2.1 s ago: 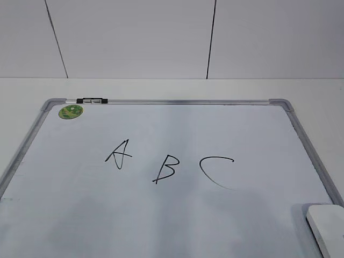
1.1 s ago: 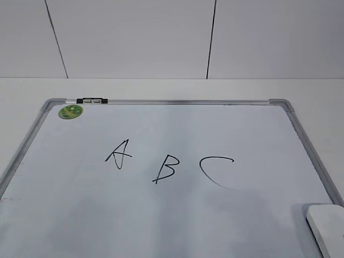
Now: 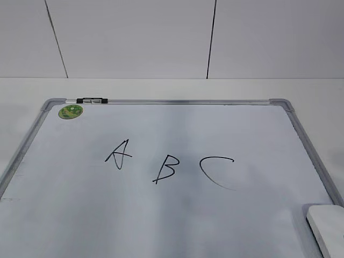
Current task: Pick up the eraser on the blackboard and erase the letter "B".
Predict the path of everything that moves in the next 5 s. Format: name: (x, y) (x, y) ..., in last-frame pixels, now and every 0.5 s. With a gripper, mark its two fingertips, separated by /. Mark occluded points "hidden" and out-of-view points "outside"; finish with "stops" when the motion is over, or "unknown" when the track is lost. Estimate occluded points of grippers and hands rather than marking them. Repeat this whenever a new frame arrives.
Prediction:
robot's left gripper: outside outside (6, 143)/(26, 145) (13, 151)/(31, 153) (14, 156)/(31, 157) (19, 159)/(30, 160) stops
robot's right gripper: outside outside outside outside outside outside outside outside outside (337, 244)/outside (337, 249)/outside

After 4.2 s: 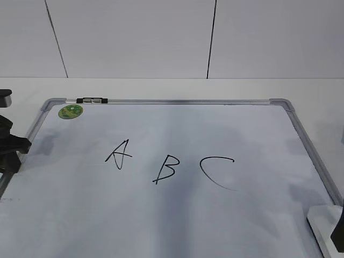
white rectangular eraser: (340, 243) (340, 243) (340, 243) (340, 243) (340, 243) (339, 238) (337, 230) (336, 222) (281, 178) (210, 157) (186, 163)
robot's right gripper: (341, 252)/outside (335, 248)/outside (336, 245)/outside (330, 241)/outside (325, 246)/outside (323, 253)/outside (325, 254)/outside (322, 226)/outside (261, 164)/(291, 163) (181, 147)/(210, 141) (168, 170)/(196, 163)

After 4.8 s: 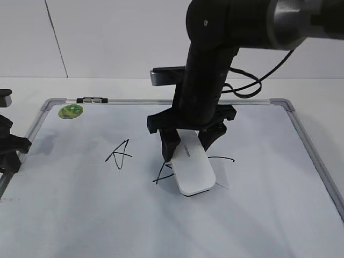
white rectangular eraser: (188, 162) (183, 164) (179, 166) (165, 172) (159, 174) (173, 161) (179, 155) (172, 160) (164, 165) (178, 138) (246, 113)
robot's right gripper: (167, 158)/(196, 152) (161, 167)/(188, 161) (158, 164)/(185, 158) (138, 175)/(165, 164) (142, 171)/(169, 161) (157, 160)/(183, 153) (165, 153)/(191, 147) (154, 158)/(180, 151) (133, 165)/(160, 161) (154, 135)/(181, 127) (223, 92)/(253, 88)

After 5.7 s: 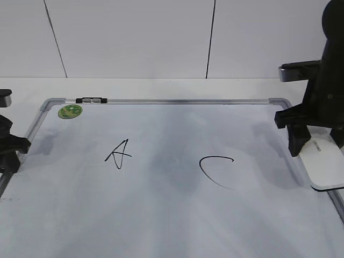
white rectangular eraser: (320, 158) (312, 158) (307, 159) (306, 162) (303, 164) stops
robot's left gripper: (21, 160)/(28, 161) (21, 160)/(28, 161) (21, 160)/(28, 161) (21, 160)/(28, 161) (21, 160)/(28, 161) (21, 160)/(28, 161) (21, 160)/(28, 161) (12, 160)/(30, 162) outside/(21, 125) outside outside
robot's right gripper: (296, 155)/(330, 151) (302, 156)/(334, 153) (288, 152)/(320, 151) (285, 159)/(315, 158) (283, 159)/(315, 157) (284, 158)/(316, 156) (287, 107)/(319, 105) (290, 99)/(322, 97) (302, 77)/(341, 75) outside outside

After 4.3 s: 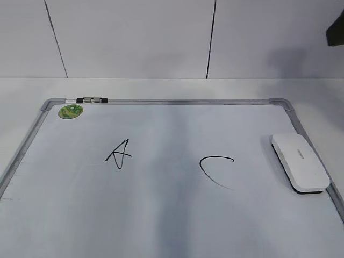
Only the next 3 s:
robot's right gripper: (334, 40)/outside outside stops

